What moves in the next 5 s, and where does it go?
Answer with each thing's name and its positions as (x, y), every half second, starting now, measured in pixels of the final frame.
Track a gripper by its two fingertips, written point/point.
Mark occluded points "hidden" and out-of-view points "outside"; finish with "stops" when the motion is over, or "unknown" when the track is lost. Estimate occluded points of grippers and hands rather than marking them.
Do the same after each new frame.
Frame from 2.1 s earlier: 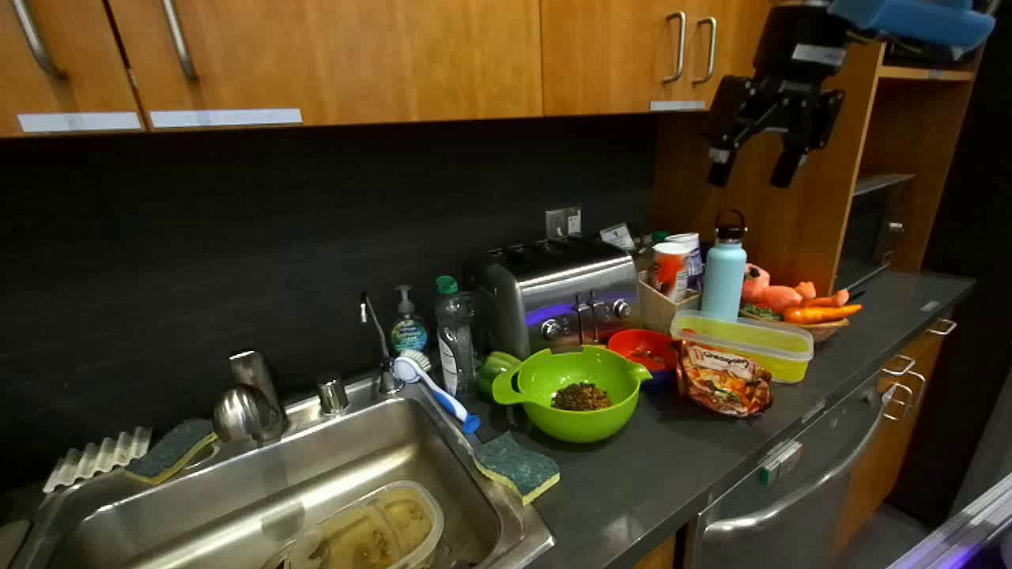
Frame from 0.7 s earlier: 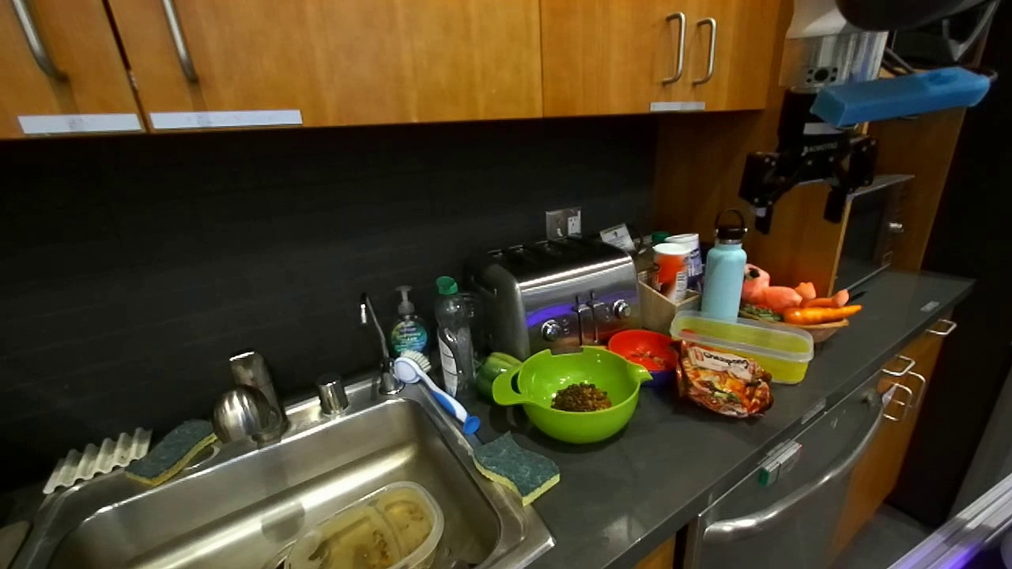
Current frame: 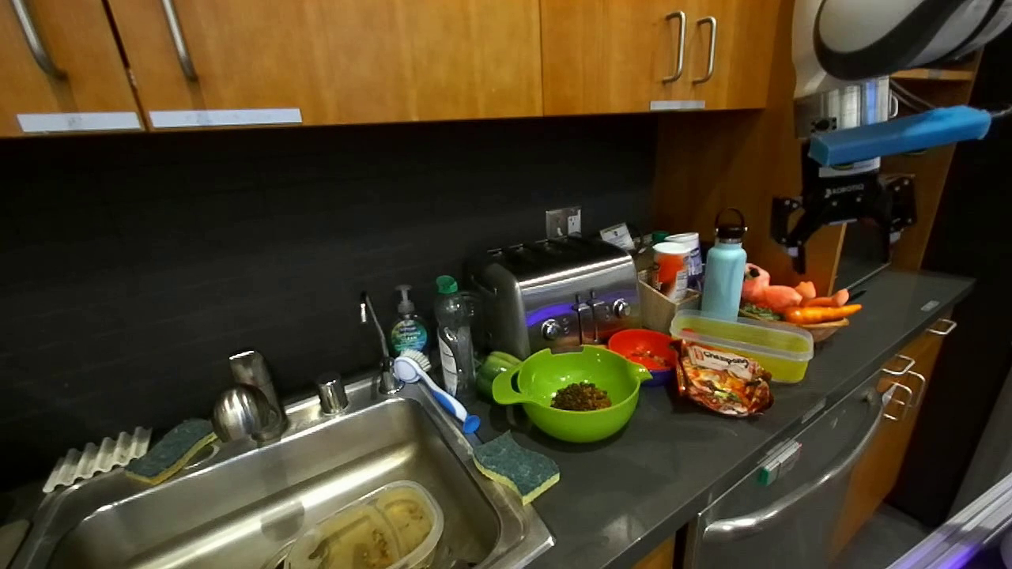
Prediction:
gripper: (877, 262)/(802, 273) (876, 280)/(804, 296) (851, 293)/(788, 319) (809, 292)/(754, 324) (755, 306)/(713, 349) (757, 311)/(725, 359) (755, 333)/(733, 386) (757, 343)/(743, 398) (729, 323)/(721, 376) (706, 323)/(696, 376) (708, 329)/(697, 381)

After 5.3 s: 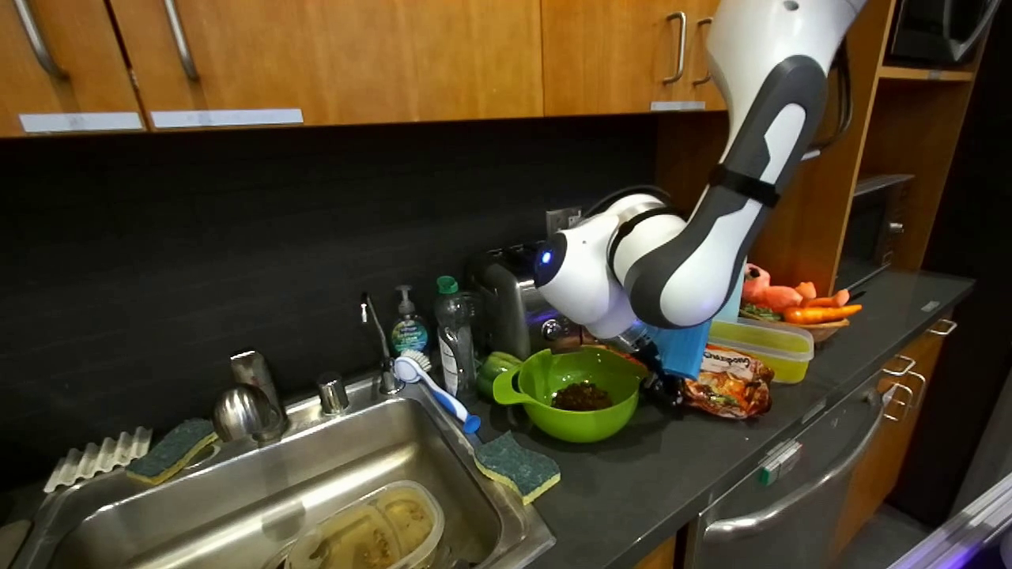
gripper: (700, 347)/(687, 397) (704, 366)/(690, 416) (718, 367)/(706, 417) (740, 367)/(731, 413) (744, 383)/(741, 402) (740, 386)/(737, 400) (721, 383)/(718, 396) (701, 363)/(697, 376) (710, 353)/(702, 379) (747, 353)/(731, 403) (753, 394)/(729, 437)

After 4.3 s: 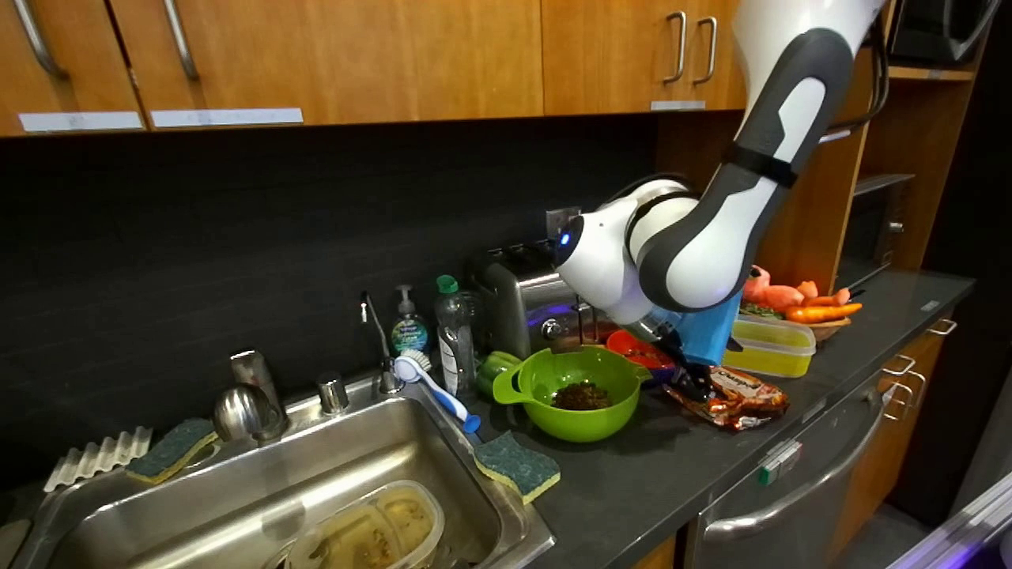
orange food pouch: (726, 395) (727, 398) (729, 401) (731, 403) (736, 406) (737, 405) (730, 400) (706, 378) (691, 341) (706, 315) (742, 290)
gripper: (734, 353)/(721, 395) (756, 379)/(735, 426) (747, 409)/(720, 447) (750, 411)/(726, 446) (745, 422)/(737, 435) (739, 425)/(739, 425) (725, 403)/(725, 403) (711, 360)/(711, 360) (707, 315)/(706, 316) (725, 287)/(725, 287) (766, 264)/(765, 264)

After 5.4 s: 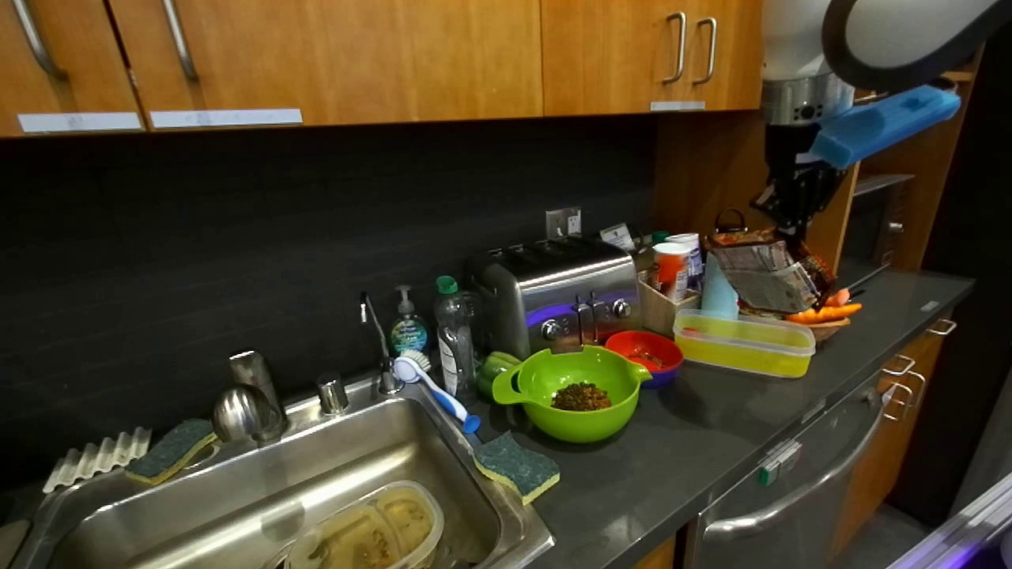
orange food pouch: (770, 272) (798, 251) (803, 310) (781, 468) hidden hidden hidden hidden hidden hidden hidden
gripper: (794, 245)/(793, 245) (822, 222)/(822, 223) (841, 220)/(832, 222) (859, 212)/(817, 224) (870, 204)/(807, 222) (867, 215)/(805, 236) (874, 263)/(815, 287) (902, 271)/(838, 294) (897, 259)/(835, 289) (888, 254)/(828, 287) (851, 264)/(784, 288)

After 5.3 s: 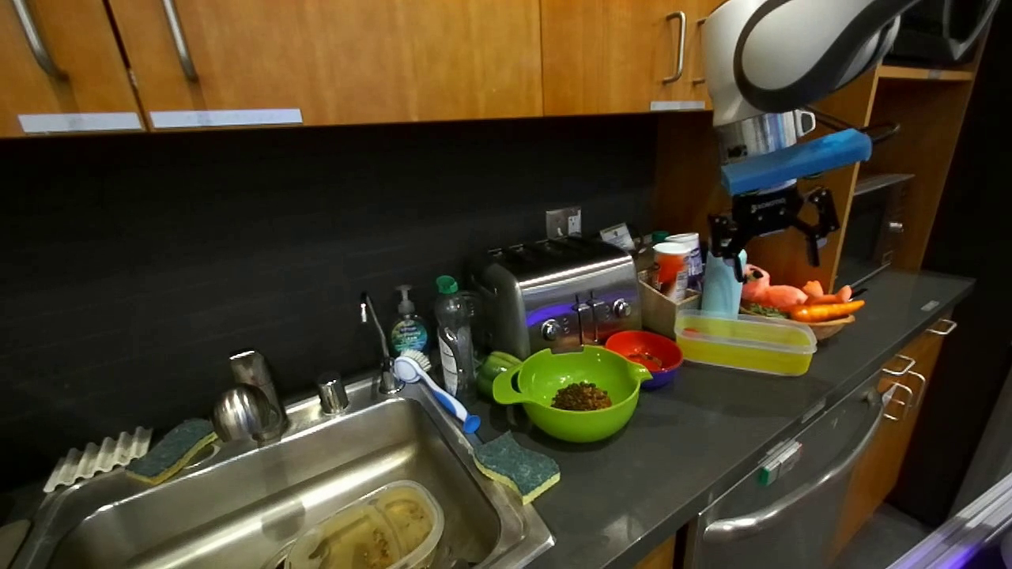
gripper: (810, 266)/(742, 280) (783, 282)/(721, 284) (783, 313)/(728, 308) (803, 333)/(754, 324) (810, 332)/(764, 322) (814, 348)/(769, 338) (817, 358)/(773, 348) (802, 337)/(766, 319) (796, 350)/(763, 331) (785, 367)/(752, 349) (776, 373)/(761, 365)

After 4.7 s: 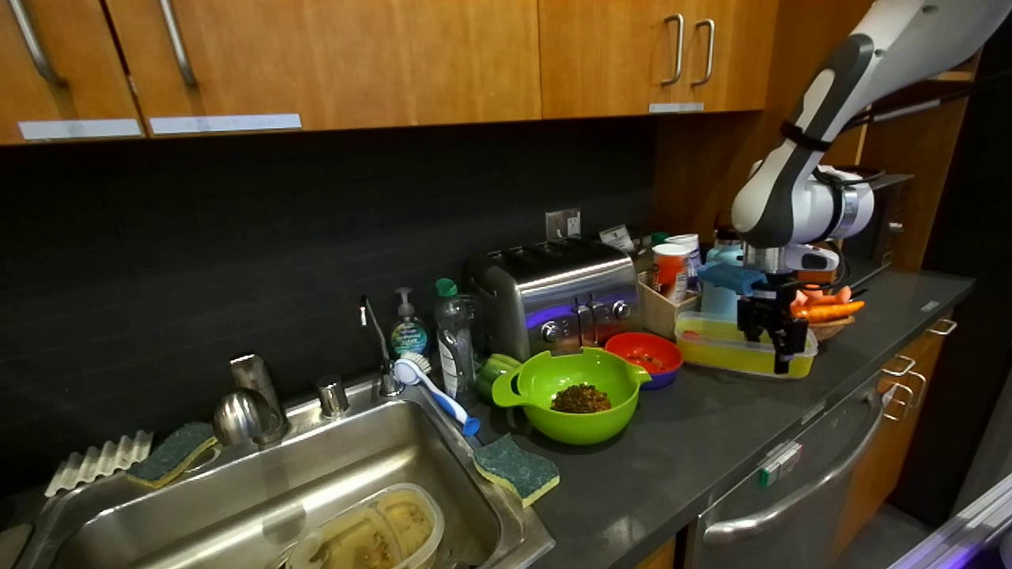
yellow plastic container: (746, 345) (749, 350) (740, 357) (739, 367) (738, 376) (734, 387) (719, 398) (709, 398) stops
gripper: (782, 371)/(755, 356) (773, 372)/(765, 367) (777, 371)/(772, 369) (796, 376)/(791, 374) (804, 384)/(798, 383) (785, 396)/(778, 394) (775, 399)/(768, 398) (758, 390)/(751, 389) (760, 387)/(739, 384) (762, 374)/(712, 366) (736, 359)/(674, 353)

